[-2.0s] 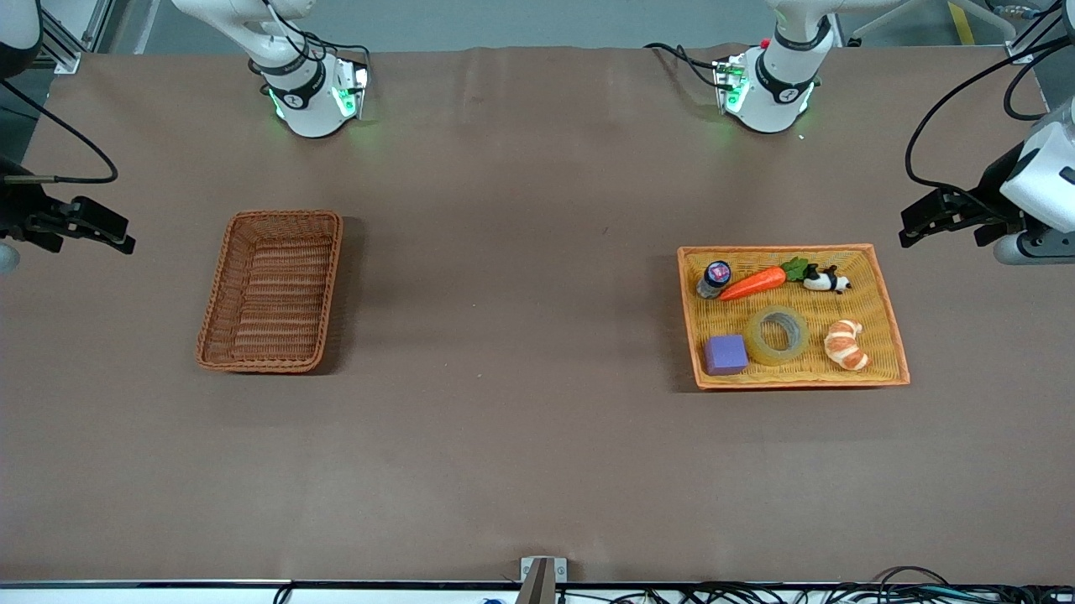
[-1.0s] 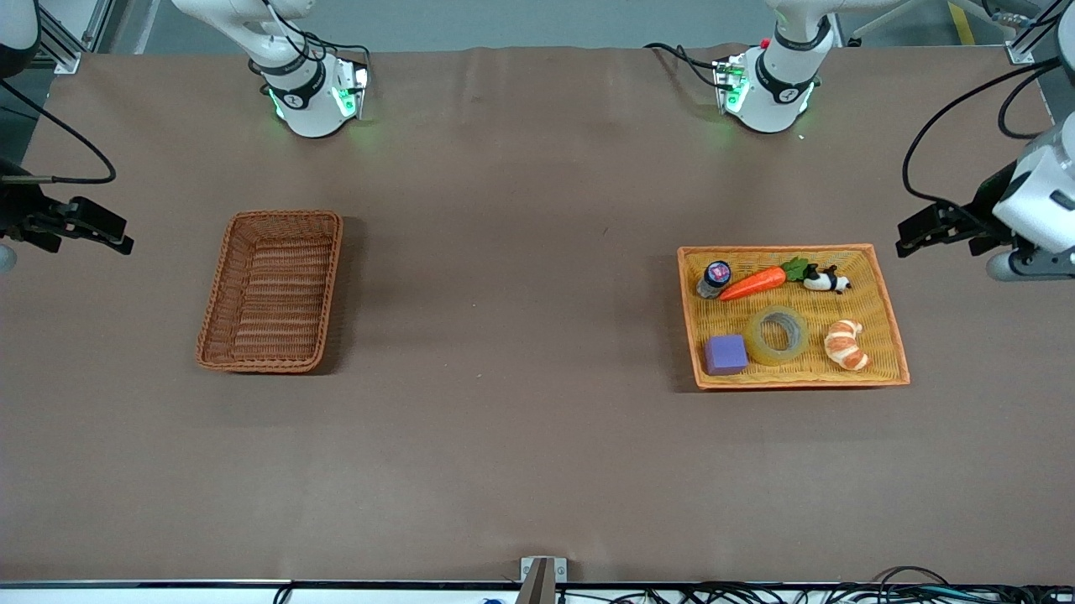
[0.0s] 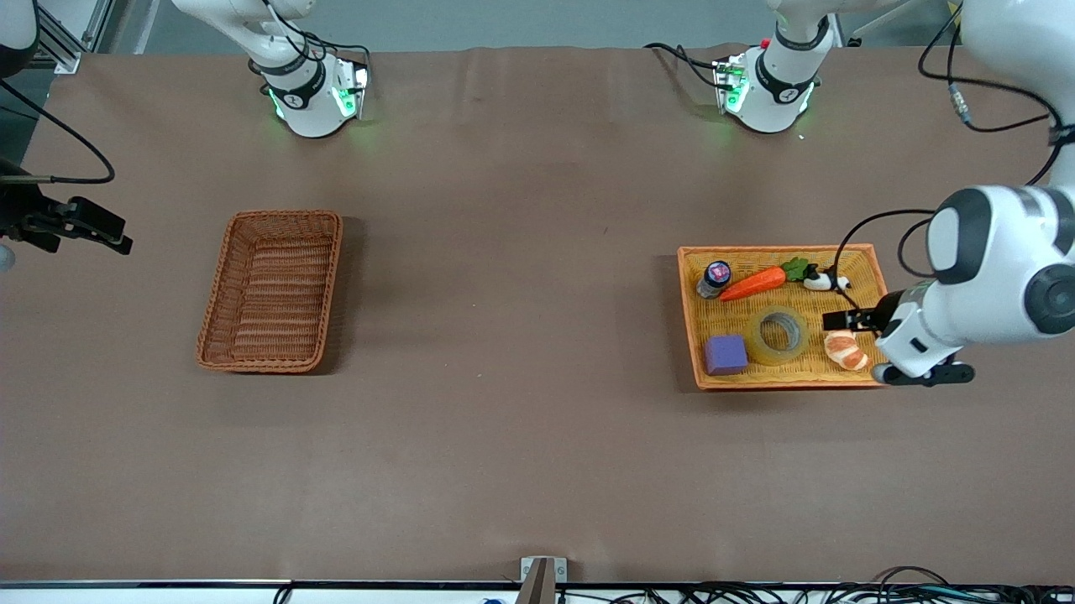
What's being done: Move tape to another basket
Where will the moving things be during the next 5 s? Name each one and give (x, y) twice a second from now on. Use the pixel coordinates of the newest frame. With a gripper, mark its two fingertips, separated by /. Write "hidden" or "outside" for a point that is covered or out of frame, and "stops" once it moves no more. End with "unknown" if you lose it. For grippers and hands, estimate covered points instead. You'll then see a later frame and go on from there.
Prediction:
yellowish tape roll: (776, 336) (776, 336) (776, 336) (775, 335) (769, 329) (763, 323) (682, 312) (557, 297) (469, 292) (454, 299) (454, 299)
robot's left gripper: (826, 324)/(877, 322) (800, 334)/(846, 332) (778, 337)/(819, 336) (772, 335)/(802, 334) (801, 339)/(811, 338) (815, 321)/(826, 320) (682, 314)/(694, 313) (534, 298)/(545, 298) (473, 286)/(485, 288) (461, 294)/(487, 298) (529, 295)/(565, 295)
robot's right gripper: (60, 246)/(126, 248) (58, 246)/(125, 248) (59, 246)/(125, 248) (59, 246)/(125, 248) (60, 246)/(126, 248) (62, 247)/(129, 248) (63, 247)/(130, 248) (62, 247)/(129, 248) (65, 253)/(131, 255) (105, 273)/(167, 273) (232, 294)/(288, 289)

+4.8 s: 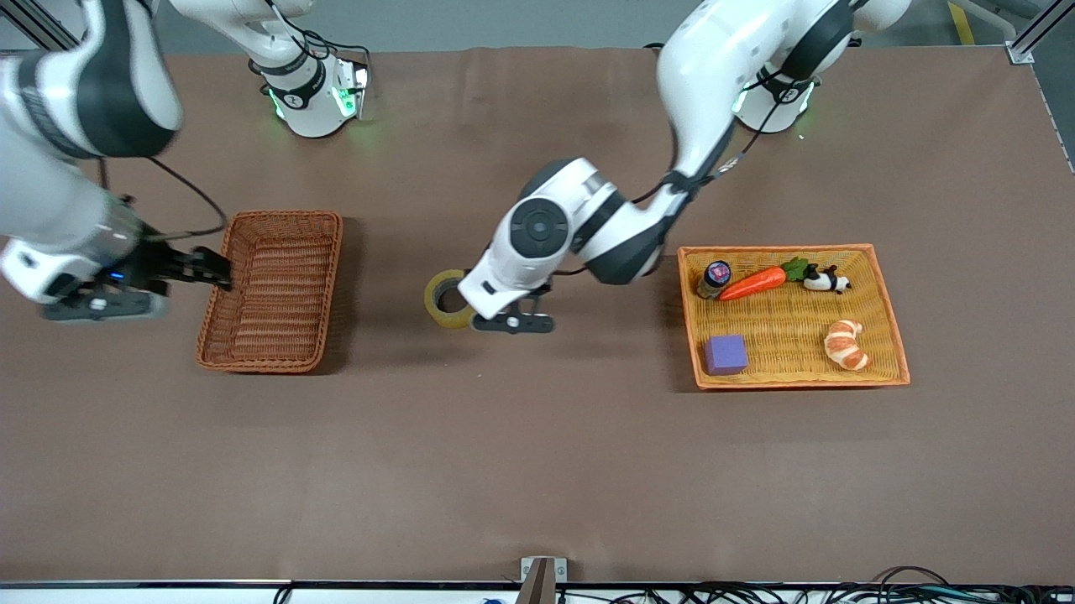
yellowish tape roll: (454, 299) (454, 299) (454, 299) (453, 299) (451, 301) (405, 299) (310, 293) (269, 291) stops
robot's left gripper: (484, 290)/(515, 291) (603, 300)/(659, 294) (702, 276)/(760, 272) (771, 253)/(833, 255) (828, 246)/(894, 250) (862, 244)/(927, 243) stops
robot's right gripper: (169, 290)/(228, 286) (322, 288)/(373, 285) (407, 290)/(450, 291) (415, 287)/(455, 290) (424, 296)/(443, 298) (401, 306)/(411, 308) (250, 296)/(261, 296) (243, 291)/(254, 290) (231, 300)/(258, 298) (134, 327)/(191, 323) (42, 276)/(112, 277)

